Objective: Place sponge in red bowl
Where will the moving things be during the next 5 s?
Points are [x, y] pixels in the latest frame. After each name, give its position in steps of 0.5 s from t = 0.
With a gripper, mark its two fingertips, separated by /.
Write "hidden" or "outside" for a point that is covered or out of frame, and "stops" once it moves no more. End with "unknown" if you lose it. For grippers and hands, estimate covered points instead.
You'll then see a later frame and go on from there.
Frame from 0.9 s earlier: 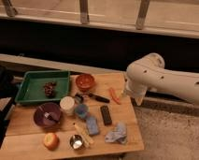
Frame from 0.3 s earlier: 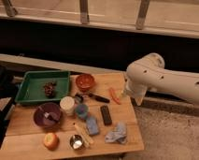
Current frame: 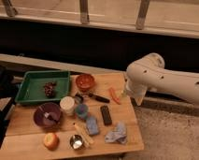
robot's right gripper: [123, 97]/[142, 103] [123, 97]/[142, 103] [123, 97]/[142, 103] [117, 101]/[136, 107] [100, 115]/[119, 116] [91, 121]/[110, 119] [86, 121]/[105, 119] [86, 122]/[104, 120] [86, 122]/[103, 120] [85, 124]/[102, 122] [92, 124]/[99, 123]

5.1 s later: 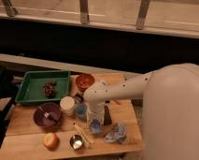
blue sponge: [96, 125] [104, 116] [102, 92] [97, 80] [92, 74] [89, 75] [86, 75] [83, 75] [85, 79] [86, 80] [86, 80]
robot's right gripper: [94, 123]/[100, 123] [104, 114]/[106, 114] [104, 89]/[106, 89] [99, 79]/[101, 79] [95, 72]/[96, 72] [82, 69]/[83, 69] [80, 70]/[81, 70] [85, 73]/[86, 73] [87, 78]/[92, 80] stops

